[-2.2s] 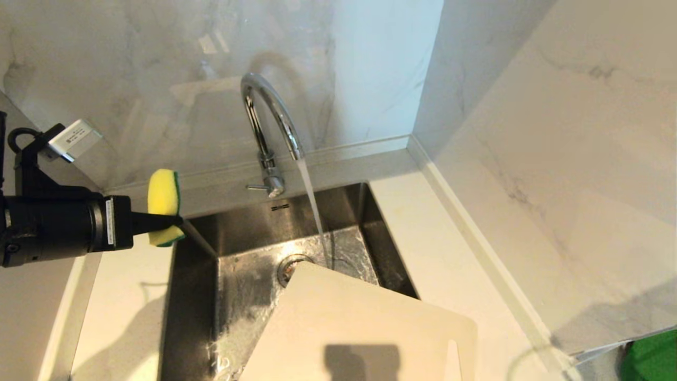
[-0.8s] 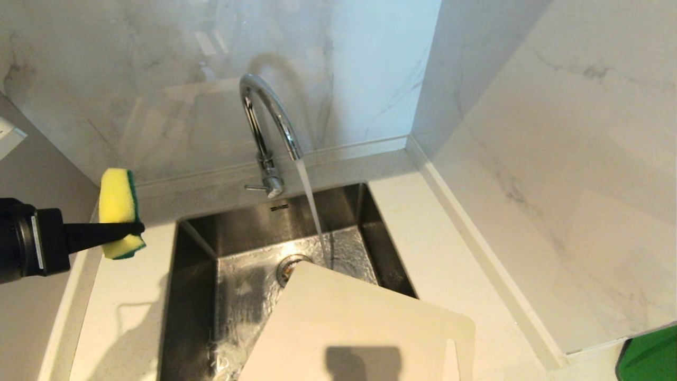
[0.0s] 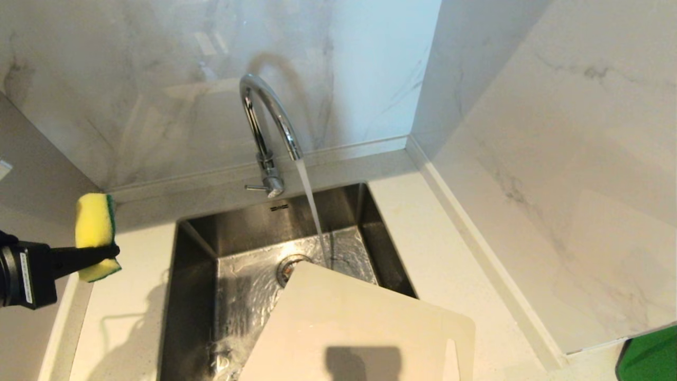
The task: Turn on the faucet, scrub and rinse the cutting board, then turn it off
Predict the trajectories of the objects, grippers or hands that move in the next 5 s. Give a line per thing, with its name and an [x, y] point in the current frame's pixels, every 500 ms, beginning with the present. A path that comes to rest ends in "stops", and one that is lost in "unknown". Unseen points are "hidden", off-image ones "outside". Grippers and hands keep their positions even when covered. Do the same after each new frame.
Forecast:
yellow and green sponge: [97, 237] [92, 294] [103, 288] [113, 279] [103, 294] [94, 310] [92, 319] [100, 319] [107, 321] [112, 324] [114, 325]
robot's left gripper: [87, 256] [78, 315] [105, 305] [98, 292] [60, 322] [67, 330] [78, 329] [88, 327] [91, 327] [87, 317] [75, 298]

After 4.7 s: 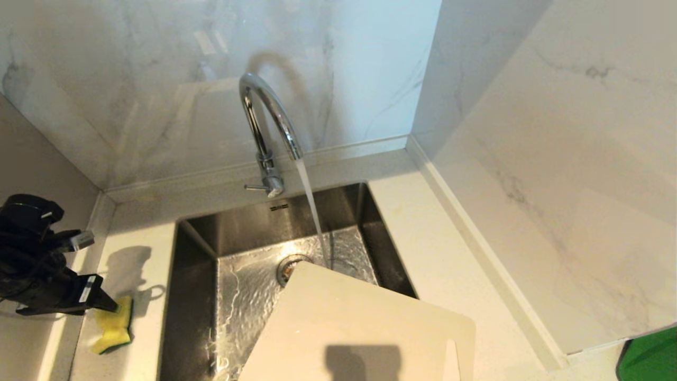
robot's left gripper: [79, 309] [84, 278] [134, 231] [186, 216] [220, 200] [238, 196] [242, 189] [244, 184] [240, 172] [235, 171] [199, 184]

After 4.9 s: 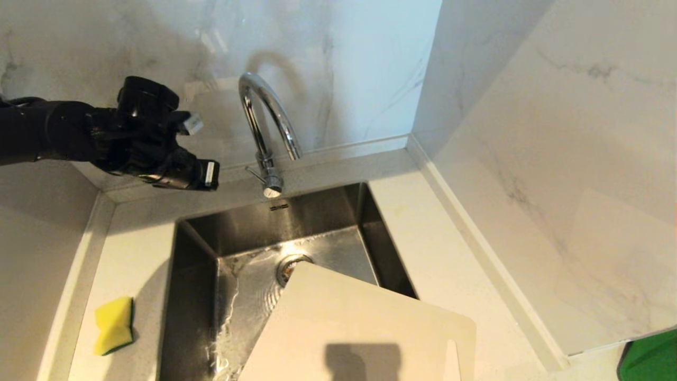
robot's left gripper: [205, 181] [136, 203] [79, 216] [17, 297] outside outside outside stops

